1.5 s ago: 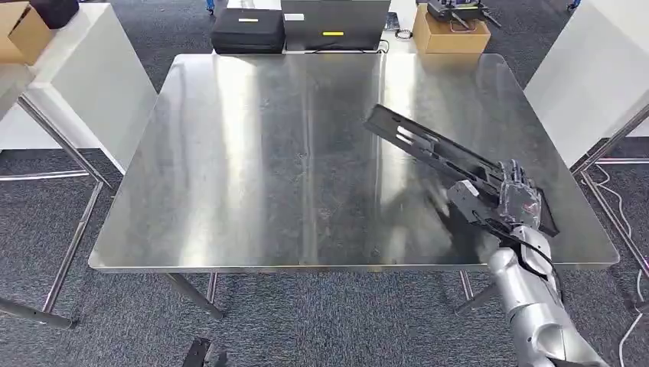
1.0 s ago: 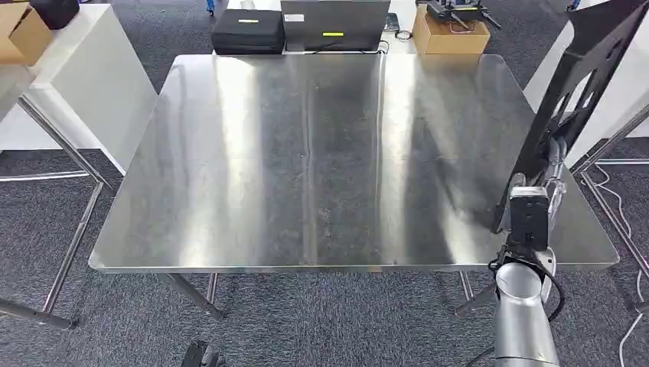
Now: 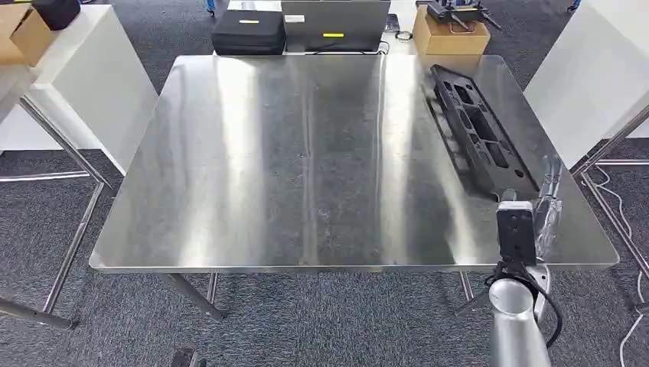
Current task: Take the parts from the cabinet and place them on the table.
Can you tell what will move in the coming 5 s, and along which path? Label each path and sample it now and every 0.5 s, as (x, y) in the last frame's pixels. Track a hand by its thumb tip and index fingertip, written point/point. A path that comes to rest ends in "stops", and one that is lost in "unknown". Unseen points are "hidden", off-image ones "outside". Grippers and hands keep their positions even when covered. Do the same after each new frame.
black plastic panel with cutouts: (484, 132) (484, 132) (484, 132) (484, 132) (484, 132) (484, 132) (478, 132) (475, 132) (488, 132) (480, 121) (480, 109)
right robot hand: (509, 191)/(551, 156) (517, 213)/(565, 159) (525, 236)/(580, 162) (533, 259)/(594, 165) (593, 263)/(614, 185) (582, 258)/(592, 187) (576, 253)/(585, 183) (576, 249)/(584, 180) (579, 245)/(588, 178) (573, 251)/(580, 183) (552, 265)/(555, 198)

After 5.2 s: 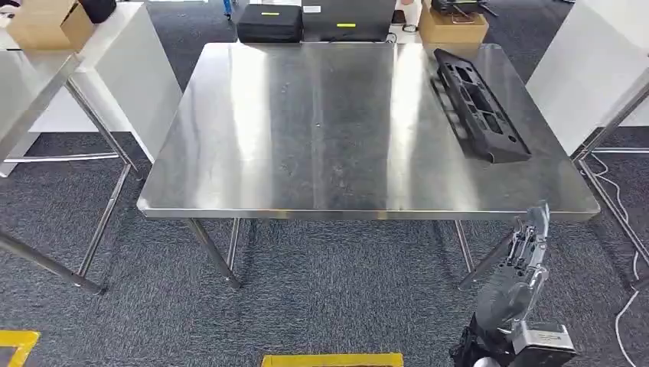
black plastic panel with cutouts: (481, 104) (489, 90) (469, 72) (476, 57) (467, 34) (463, 23) (455, 12) (443, 6) (422, 3) (372, 2) (308, 2)
right robot hand: (544, 271)/(545, 204) (463, 287)/(456, 254) (416, 326)/(404, 307) (393, 350)/(381, 327) (398, 359)/(385, 337) (409, 362)/(397, 342) (419, 365)/(408, 346) (423, 365)/(413, 349) stops

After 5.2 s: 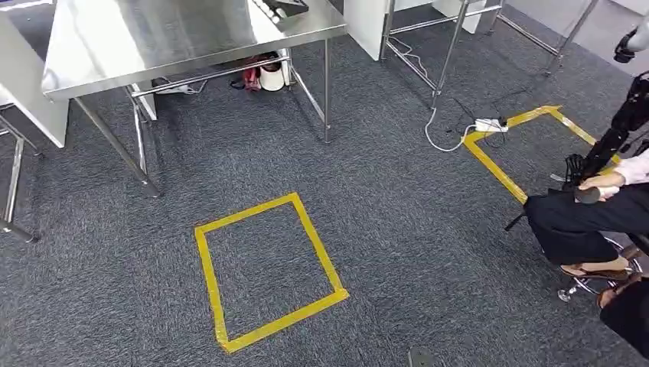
black plastic panel with cutouts: (279, 2) (227, 2) (134, 9) (52, 18) hidden hidden hidden hidden hidden hidden hidden
human hand on the left: (580, 188)/(587, 197) (524, 158)/(530, 167) (458, 128)/(464, 137) (404, 109)/(410, 117) (349, 100)/(354, 108) (296, 98)/(301, 105) (239, 104)/(244, 110) (181, 118)/(187, 123) (127, 136)/(135, 140) outside outside
human hand on the right: outside (645, 253)/(628, 258) (578, 198)/(559, 204) (518, 158)/(500, 166) (460, 133)/(446, 142) (406, 116)/(394, 127) (348, 109)/(338, 120) (293, 109)/(285, 121) (244, 112)/(237, 124) (190, 130)/(184, 144) (136, 149)/(131, 165)

